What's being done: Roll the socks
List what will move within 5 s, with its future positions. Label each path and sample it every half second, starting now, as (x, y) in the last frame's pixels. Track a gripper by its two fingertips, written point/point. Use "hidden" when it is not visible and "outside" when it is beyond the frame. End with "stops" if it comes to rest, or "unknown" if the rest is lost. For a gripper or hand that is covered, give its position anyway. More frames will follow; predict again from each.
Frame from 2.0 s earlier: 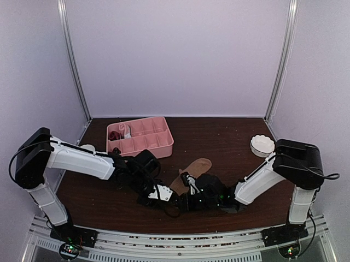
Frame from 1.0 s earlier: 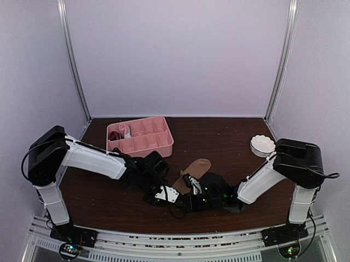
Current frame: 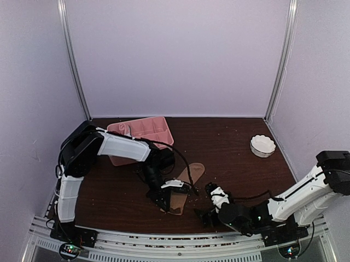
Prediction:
robot's left gripper: (168, 210)/(168, 210) (168, 209)/(168, 209) (167, 210)/(167, 210) (167, 207)/(165, 210) (164, 185)/(160, 196) (165, 201)/(159, 212) (164, 199)/(159, 211) (162, 202)/(158, 212) (164, 205)/(162, 210) (169, 209)/(168, 209) (167, 207)/(167, 207)
robot's right gripper: (195, 208)/(214, 195) (171, 222)/(179, 205) (173, 214)/(176, 208) (173, 209)/(173, 209) (171, 211)/(172, 210) (165, 211)/(166, 211) (167, 211)/(168, 211) (171, 213)/(171, 213) (171, 214)/(171, 214) (173, 212)/(180, 209) (186, 222)/(201, 210)

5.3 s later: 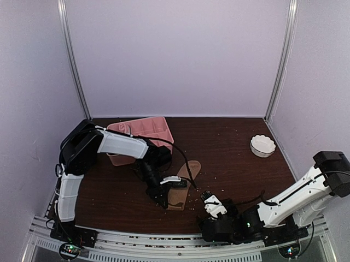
tan sock: (183, 185) (182, 186) (182, 186) (182, 185) (182, 185) (182, 186) (182, 186) (184, 187) (184, 190) (182, 196) (182, 196)
robot's left gripper: (166, 207)/(166, 208) (166, 209)/(166, 209) (166, 209)/(166, 210) (164, 207)/(165, 209) (158, 174)/(157, 193) (160, 188)/(155, 206) (168, 201)/(163, 210) (171, 203)/(169, 206) (165, 212)/(165, 213) (163, 216)/(163, 216) (164, 216)/(164, 217)
robot's right gripper: (198, 217)/(218, 203) (185, 229)/(195, 213) (175, 215)/(178, 206) (174, 210)/(174, 209) (175, 211)/(176, 211) (175, 211)/(176, 211) (175, 212)/(175, 212) (175, 211)/(176, 211) (195, 206)/(200, 203) (210, 193)/(212, 191) (207, 204)/(228, 193)

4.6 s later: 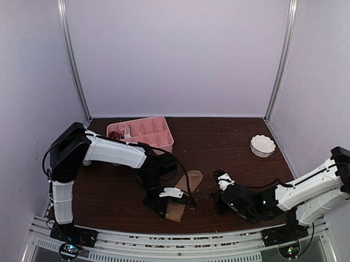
tan sock: (182, 196) (182, 195) (183, 193) (183, 193) (183, 192) (183, 191) stops
robot's left gripper: (164, 216)/(164, 216) (164, 215)/(164, 216) (166, 213)/(166, 213) (167, 213)/(167, 213) (165, 208)/(164, 212) (159, 198)/(155, 207) (172, 202)/(165, 212) (172, 202)/(168, 209) (172, 206)/(168, 213) (170, 209)/(170, 211) (171, 207)/(171, 208)
robot's right gripper: (211, 195)/(216, 192) (208, 212)/(226, 198) (172, 230)/(180, 210) (174, 218)/(176, 212) (176, 215)/(176, 214) (181, 215)/(181, 214) (180, 213)/(180, 213) (180, 213)/(180, 213) (180, 213)/(180, 212) (180, 213)/(180, 212) (189, 213)/(192, 210)

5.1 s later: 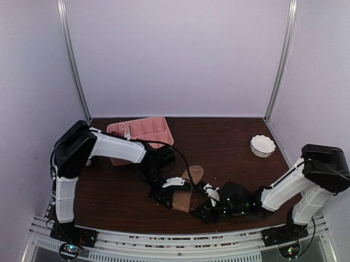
robot's left gripper: (170, 208)/(170, 208) (167, 211)/(167, 211) (166, 211)/(166, 211) (165, 211)/(165, 211) (165, 210)/(165, 211) (158, 201)/(157, 208) (157, 194)/(154, 204) (166, 205)/(161, 214) (169, 201)/(165, 209) (169, 199)/(164, 208) (170, 202)/(165, 211)
robot's right gripper: (192, 214)/(195, 210) (207, 203)/(224, 191) (185, 220)/(193, 205) (177, 214)/(178, 208) (177, 214)/(177, 213) stops

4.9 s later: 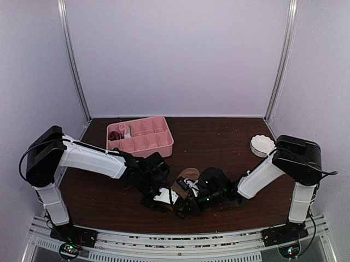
robot's left gripper: (169, 203)/(165, 212) (171, 201)/(166, 210) (171, 203)/(167, 212) (173, 206)/(172, 207) (170, 208)/(170, 209) (168, 211)/(168, 212) (168, 211)/(167, 211) (168, 211)/(168, 211) (167, 211)/(167, 211) (164, 206)/(164, 208) (160, 182)/(153, 199)
robot's right gripper: (178, 212)/(178, 212) (178, 213)/(178, 212) (178, 213)/(178, 212) (180, 212)/(182, 211) (194, 207)/(198, 204) (215, 192)/(231, 186) (188, 223)/(196, 207) (172, 219)/(174, 210) (172, 216)/(174, 209) (172, 212)/(172, 211) (174, 215)/(175, 215)

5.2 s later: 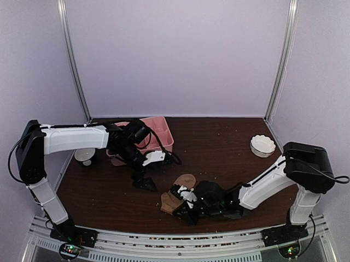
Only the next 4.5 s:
tan sock: (177, 194) (177, 195) (178, 195) (178, 195) (179, 195) (181, 193) (181, 191) stops
robot's left gripper: (161, 172)/(157, 191) (160, 179)/(154, 198) (166, 207)/(160, 216) (171, 199)/(164, 211) (170, 205)/(167, 211) (170, 204)/(170, 205) stops
robot's right gripper: (174, 215)/(175, 214) (177, 213)/(177, 213) (178, 213)/(178, 213) (178, 213)/(179, 213) (178, 212)/(178, 212) (181, 209)/(186, 206) (192, 214)/(199, 205) (177, 220)/(182, 208) (180, 213)/(182, 204) (177, 211)/(179, 205)

